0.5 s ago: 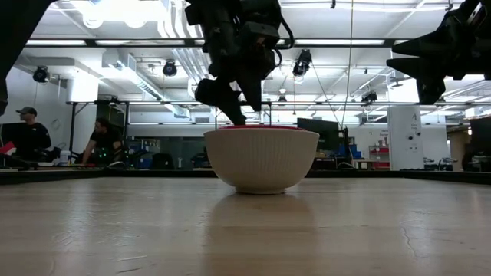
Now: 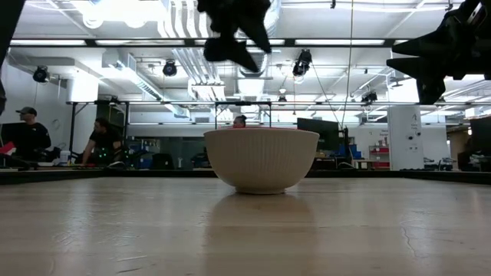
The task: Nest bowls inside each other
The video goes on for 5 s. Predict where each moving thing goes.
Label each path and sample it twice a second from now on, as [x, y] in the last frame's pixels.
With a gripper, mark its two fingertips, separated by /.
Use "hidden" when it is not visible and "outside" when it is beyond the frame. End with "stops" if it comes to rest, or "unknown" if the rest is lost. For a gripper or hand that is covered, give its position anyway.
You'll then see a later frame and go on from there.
robot's left gripper: [254, 72]/[265, 54] [263, 7]/outside outside outside [151, 0]/outside [133, 19]/outside [121, 31]/[102, 7] [118, 50]/[99, 28] [118, 63]/[100, 43] [121, 80]/[103, 62] [121, 84]/[103, 68]

